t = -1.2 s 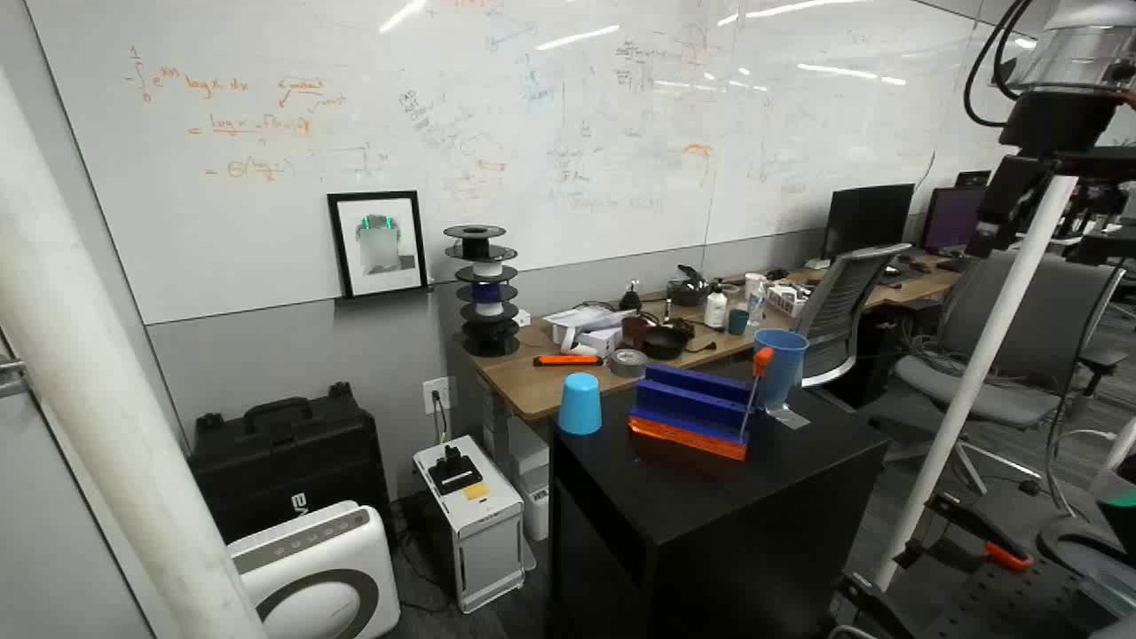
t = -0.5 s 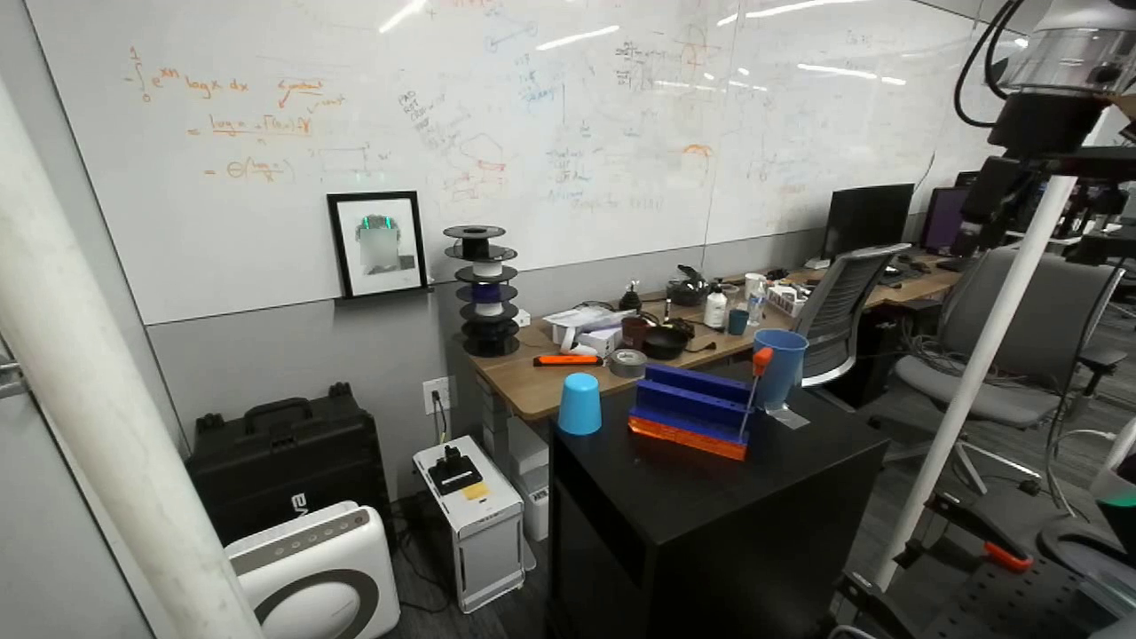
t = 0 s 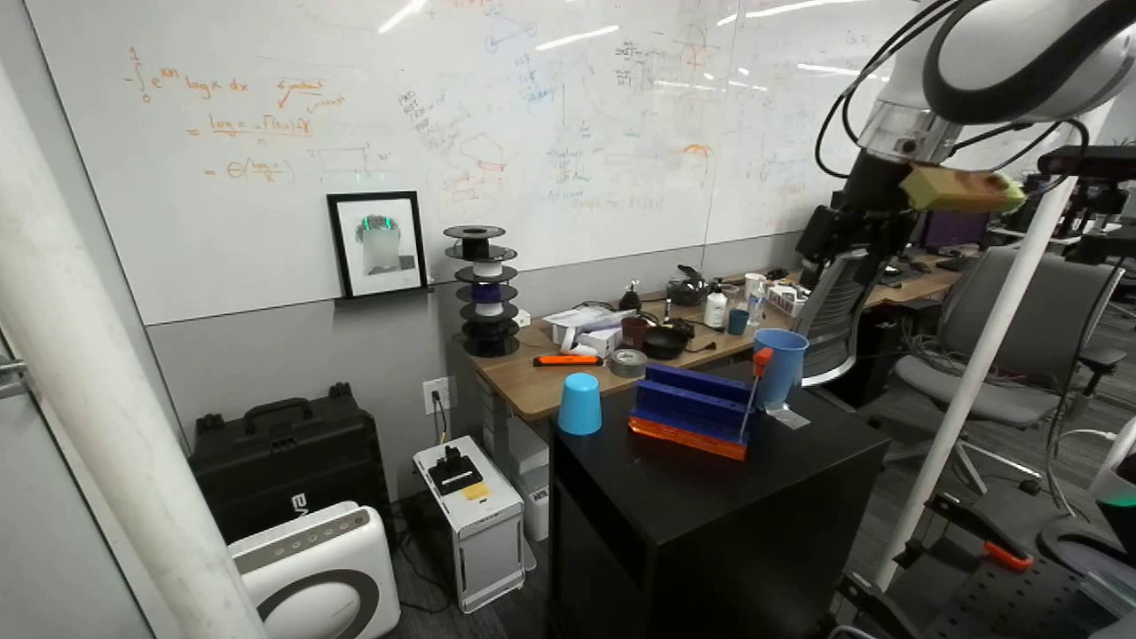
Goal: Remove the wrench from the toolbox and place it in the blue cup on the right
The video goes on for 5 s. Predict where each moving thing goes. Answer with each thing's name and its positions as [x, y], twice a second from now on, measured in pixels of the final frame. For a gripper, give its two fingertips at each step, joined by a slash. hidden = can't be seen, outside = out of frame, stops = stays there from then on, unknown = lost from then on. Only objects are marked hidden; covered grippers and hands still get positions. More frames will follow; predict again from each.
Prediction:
orange-handled T wrench: [754, 387] [754, 387] [754, 387] [754, 384] [754, 382] [744, 356] [747, 316] [813, 280] [817, 280] [791, 308] [785, 353]
gripper: [857, 283]/[808, 288] [816, 335]/[758, 331] [807, 361]/[749, 355] [776, 365]/[751, 362] [759, 354]/[747, 353] [749, 326]/[737, 324] [756, 284]/[744, 282] [826, 242]/[814, 241] [831, 239]/[819, 238] [797, 271]/[786, 270] [796, 332]/[781, 332]

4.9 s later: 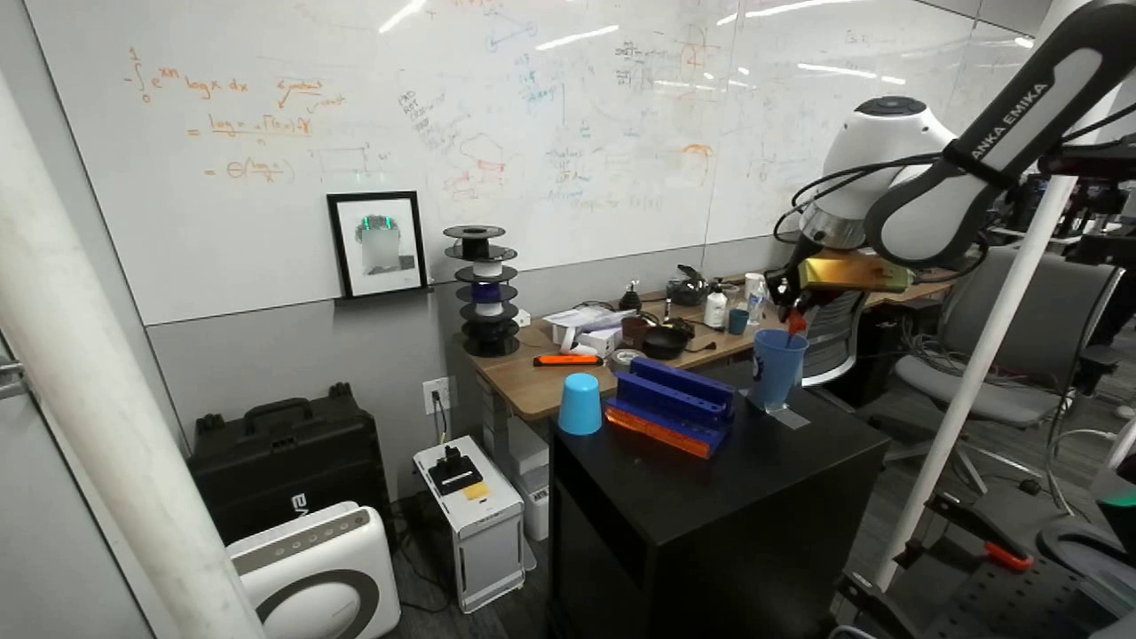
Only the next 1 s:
gripper: [793, 321]/[782, 320] [797, 321]/[762, 319] [734, 337]/[689, 335]

